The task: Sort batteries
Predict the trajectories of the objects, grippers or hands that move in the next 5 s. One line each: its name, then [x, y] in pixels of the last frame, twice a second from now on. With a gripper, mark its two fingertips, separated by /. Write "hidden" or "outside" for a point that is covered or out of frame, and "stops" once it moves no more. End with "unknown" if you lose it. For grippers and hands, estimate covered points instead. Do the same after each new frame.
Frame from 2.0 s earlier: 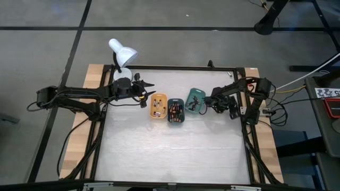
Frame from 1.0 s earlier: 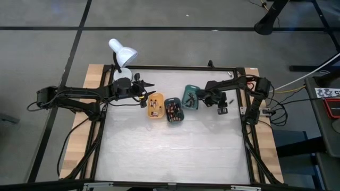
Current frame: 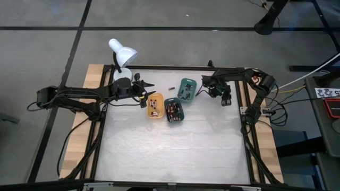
green tray: [187, 90] [186, 90] [186, 90] [185, 89] [184, 90] [184, 90] [184, 90] [184, 90] [184, 90] [191, 93] [196, 97]
black and copper battery: [172, 89] [171, 85] [170, 82] [169, 79] stops
robot's left gripper: [155, 86]/[156, 91] [155, 86]/[156, 91] [155, 85]/[156, 91] [155, 85]/[156, 91] [155, 85]/[156, 90] [154, 85]/[156, 90] [154, 85]/[156, 90] [152, 80]/[154, 85] [149, 74]/[152, 79] stops
robot's right gripper: [230, 98]/[229, 95] [226, 99]/[225, 95] [225, 102]/[226, 101] [219, 104]/[219, 103] [203, 101]/[203, 101] [183, 94]/[183, 93] [185, 86]/[186, 85] [184, 88]/[187, 83] [183, 91]/[184, 88] [193, 98]/[193, 98] [201, 105]/[201, 105]

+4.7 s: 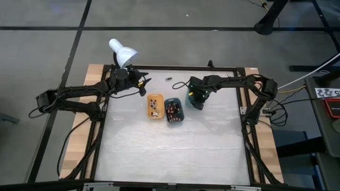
silver battery: [229, 75] [229, 75] [229, 75] [229, 75] [229, 75] [228, 76] [226, 77] hidden hidden [158, 98] [158, 100]
robot's left gripper: [149, 74]/[151, 78] [149, 74]/[151, 78] [150, 78]/[152, 82] [153, 82]/[155, 86] [155, 84]/[156, 88] [155, 87]/[156, 91] [155, 86]/[156, 91] [155, 85]/[157, 90] [155, 86]/[157, 91] [153, 89]/[154, 93] [153, 89]/[155, 93]
robot's right gripper: [198, 101]/[198, 101] [202, 103]/[202, 103] [212, 81]/[212, 81] [222, 76]/[226, 74] [222, 76]/[228, 73] [223, 77]/[228, 75] [222, 79]/[222, 79] [209, 77]/[209, 77] [179, 86]/[179, 85] [157, 98]/[157, 98] [157, 98]/[157, 97]

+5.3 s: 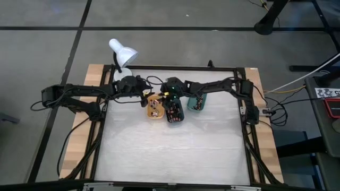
robot's left gripper: [153, 88]/[155, 93] [157, 85]/[158, 90] [167, 73]/[168, 78] [168, 73]/[169, 77] [167, 76]/[168, 80] [167, 79]/[167, 79] [172, 82]/[172, 82] [186, 94]/[186, 95] [192, 99]/[191, 100] [190, 97]/[189, 101] [173, 110]/[172, 113]
robot's right gripper: [157, 100]/[158, 95] [165, 95]/[167, 88] [186, 90]/[190, 85] [193, 88]/[197, 83] [193, 89]/[196, 83] [192, 89]/[196, 83] [192, 89]/[196, 84] [192, 90]/[196, 84] [193, 89]/[196, 83] [194, 92]/[197, 86] [194, 92]/[198, 86]

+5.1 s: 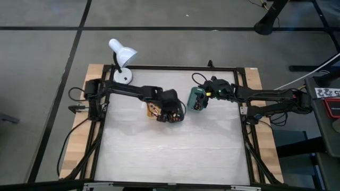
dark blue tray: [174, 110] [174, 110] [174, 110] [173, 109] [172, 106] [172, 94] stops
black and copper battery: hidden [175, 107] [175, 106] [175, 106] hidden hidden hidden [173, 89] stops
robot's left gripper: [172, 108]/[172, 111] [165, 93]/[165, 97] [169, 97]/[169, 101] [171, 96]/[171, 101] [175, 97]/[174, 97] [175, 84]/[175, 84] [175, 81]/[175, 83] [169, 75]/[169, 79] [156, 94]/[155, 98] [155, 90]/[155, 94] [156, 90]/[156, 93]

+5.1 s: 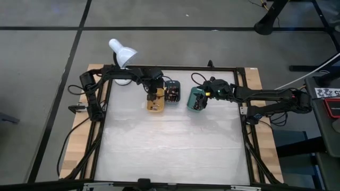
yellow tray: [156, 100] [158, 92] stops
green tray: [197, 99] [197, 99] [197, 99] [197, 99] [197, 99] [198, 101] [197, 93] [192, 89] stops
silver battery: [158, 96] [159, 89] stops
black battery: hidden hidden hidden [200, 97] hidden hidden hidden [190, 86] [190, 86] hidden hidden
robot's left gripper: [157, 89]/[157, 91] [158, 82]/[158, 83] [159, 81]/[159, 84] [163, 77]/[163, 80] [161, 77]/[161, 81] [159, 84]/[159, 87] [159, 86]/[159, 89] [159, 89]/[159, 93] stops
robot's right gripper: [194, 93]/[197, 87] [194, 93]/[197, 87] [193, 94]/[196, 88] [202, 92]/[207, 88] [203, 93]/[209, 92] [202, 96]/[204, 95] [201, 82]/[202, 82] [193, 84]/[194, 84] [196, 83]/[196, 83] [192, 86]/[196, 85] [189, 86]/[194, 85]

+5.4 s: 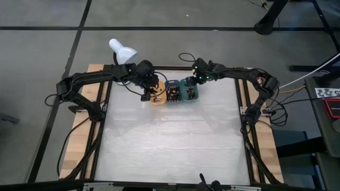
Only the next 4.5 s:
robot's left gripper: [158, 88]/[157, 92] [157, 83]/[157, 87] [154, 88]/[153, 93] [137, 87]/[137, 92] [135, 92]/[135, 96] [136, 96]/[136, 100] [135, 100]/[136, 103] [135, 101]/[135, 105] [135, 101]/[135, 104] [134, 99]/[134, 102]
robot's right gripper: [190, 83]/[195, 82] [190, 82]/[194, 79] [188, 92]/[190, 87] [195, 94]/[197, 88] [201, 100]/[202, 95] [202, 105]/[202, 100] [204, 108]/[205, 102] [208, 107]/[208, 102] [208, 106]/[209, 102] [211, 105]/[212, 100]

